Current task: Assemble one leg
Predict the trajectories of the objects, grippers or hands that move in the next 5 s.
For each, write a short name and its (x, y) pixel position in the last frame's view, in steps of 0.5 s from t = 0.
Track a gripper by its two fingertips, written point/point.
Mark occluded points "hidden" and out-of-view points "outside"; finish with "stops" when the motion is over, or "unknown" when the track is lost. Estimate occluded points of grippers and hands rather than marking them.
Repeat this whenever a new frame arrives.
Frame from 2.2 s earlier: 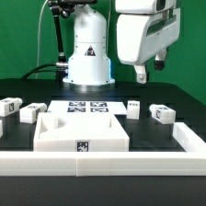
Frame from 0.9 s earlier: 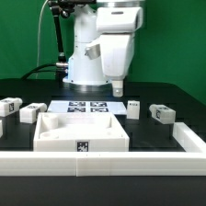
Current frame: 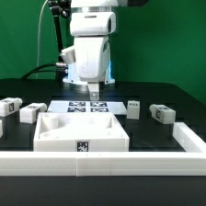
white square tabletop: (80, 133) (80, 133) (80, 132) (81, 132) (81, 131) (91, 132) (98, 134) (117, 138) (135, 141) (139, 142) (139, 142)
gripper: (95, 99)/(98, 92) (87, 114)/(83, 108) (87, 125)/(83, 117) (86, 123)/(84, 119) (85, 121)/(85, 120) (90, 120)/(90, 119) (103, 123)/(103, 122) (114, 125)/(114, 124) (137, 128)/(136, 127) (138, 129)/(138, 128) (140, 134)/(135, 123)

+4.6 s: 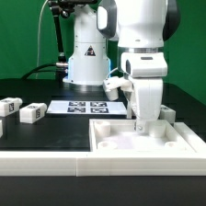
white table leg with tags: (163, 114) (163, 114) (163, 114) (163, 114) (163, 114) (163, 114) (163, 114) (163, 114) (163, 114) (163, 114) (164, 109)
gripper: (139, 130)/(137, 126) (140, 134)/(135, 123) (143, 127)/(138, 117) (148, 109)/(148, 102) (145, 109)/(158, 103) (151, 113)/(173, 108) (158, 111)/(183, 107) (159, 110)/(184, 106) (157, 110)/(181, 106) (153, 115)/(177, 112) (158, 117)/(172, 115)

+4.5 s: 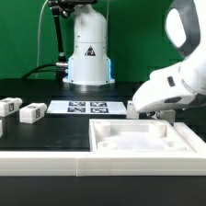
white table leg with tags: (163, 114) (164, 109) (165, 104) (165, 99) (168, 96) (173, 94) (173, 89) (168, 86) (168, 89) (171, 92) (175, 105)
gripper: (153, 115)/(177, 112) (158, 117)/(172, 115) (160, 116)/(170, 115) (161, 102)/(172, 100) (165, 95)/(176, 93) (172, 90)/(185, 88) (169, 90)/(182, 89) (163, 83)/(177, 81) (161, 81)/(176, 81) (161, 88)/(176, 87) (169, 99)/(185, 98)

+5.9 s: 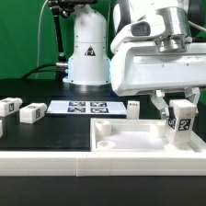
white square tabletop: (139, 141) (139, 141) (139, 142) (139, 142) (139, 142) (139, 142) (139, 142) (141, 142) (144, 141) stops
gripper: (172, 119)/(188, 117) (168, 120)/(193, 117) (163, 120)/(197, 117) (164, 107)/(198, 104) (167, 114)/(202, 109) (161, 116)/(195, 110) (164, 115)/(189, 111) (169, 114)/(185, 112) (173, 114)/(192, 113) (174, 113)/(191, 114) (171, 113)/(194, 115)

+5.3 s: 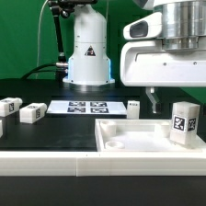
gripper: (163, 113)/(203, 115) (166, 116)/(204, 114) (170, 117)/(202, 114) (177, 116)/(192, 115) (176, 117)/(193, 116) (175, 117)/(194, 117) (178, 117)/(195, 118) (168, 115)/outside (167, 115)/(204, 115) (166, 115)/(198, 111) (167, 116)/(191, 109)

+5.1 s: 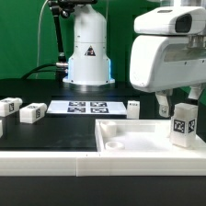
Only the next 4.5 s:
gripper: (169, 115)/(189, 110) (174, 114)/(186, 111) (176, 113)/(193, 112) (178, 112)/(197, 114) (182, 112)/(198, 115) (171, 111)/outside (168, 114)/outside (172, 118)/(204, 115) (179, 119)/(198, 116) (181, 118)/(196, 117)

